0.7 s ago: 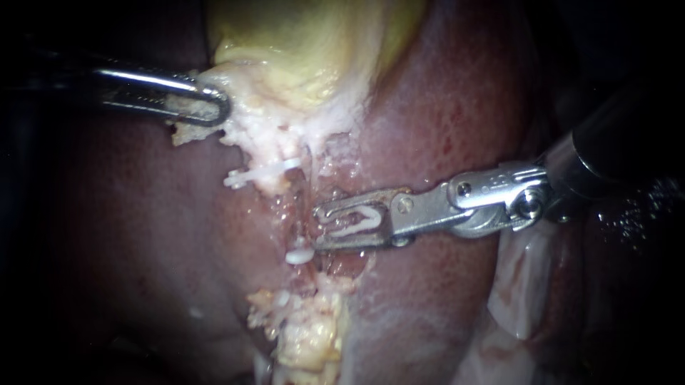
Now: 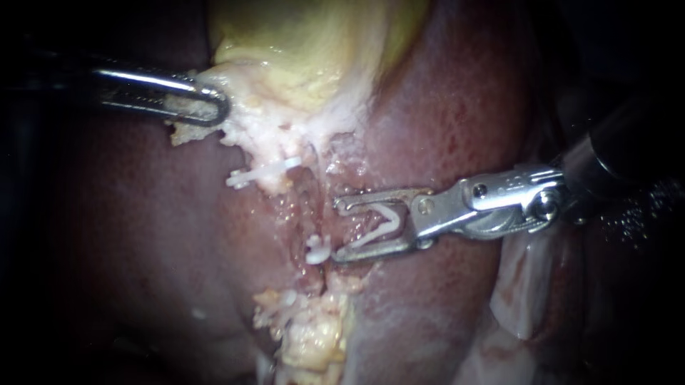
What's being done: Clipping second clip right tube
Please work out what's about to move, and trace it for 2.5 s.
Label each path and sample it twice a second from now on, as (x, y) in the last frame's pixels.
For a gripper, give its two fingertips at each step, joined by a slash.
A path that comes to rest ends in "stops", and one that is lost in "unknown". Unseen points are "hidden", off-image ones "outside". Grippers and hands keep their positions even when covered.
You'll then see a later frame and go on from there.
open white surgical clip: (371, 225) (361, 229) (348, 232) (335, 234) (334, 245) (333, 255)
closed white surgical clip: (317, 250) (314, 253) (314, 254) (314, 255) (313, 261) (311, 266)
right gripper: (336, 203)/(335, 257) (330, 206)/(322, 264) (316, 211)/(309, 266) (302, 215)/(296, 268) (296, 227)/(294, 282) (289, 235)/(292, 293)

